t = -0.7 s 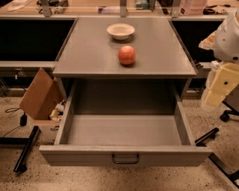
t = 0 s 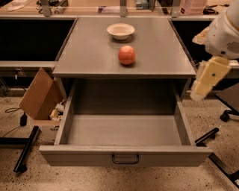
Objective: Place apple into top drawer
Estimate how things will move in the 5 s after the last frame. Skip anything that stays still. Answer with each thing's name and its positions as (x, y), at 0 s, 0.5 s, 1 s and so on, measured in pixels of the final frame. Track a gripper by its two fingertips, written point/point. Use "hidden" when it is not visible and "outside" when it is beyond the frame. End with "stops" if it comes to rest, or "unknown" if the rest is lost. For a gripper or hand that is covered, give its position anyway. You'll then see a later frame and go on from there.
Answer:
robot gripper with yellow fingers: (195, 97)/(193, 40) (172, 84)/(181, 36) (164, 78)/(177, 34) (161, 76)/(177, 32) (150, 71)/(169, 33) (136, 66)/(156, 34) (129, 66)/(148, 37) (124, 65)/(140, 42) (121, 61)/(129, 48) (120, 60)/(127, 48) (122, 60)/(129, 46)

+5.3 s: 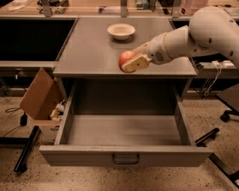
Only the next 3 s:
red apple: (128, 62) (130, 64) (132, 73) (135, 94) (136, 110) (136, 119) (136, 121)
robot gripper with yellow fingers: (124, 68)/(131, 53) (125, 71)/(132, 55) (128, 81)/(134, 64) (131, 102)/(137, 85) (131, 117)/(137, 101) (132, 125)/(138, 110) (132, 127)/(138, 113)

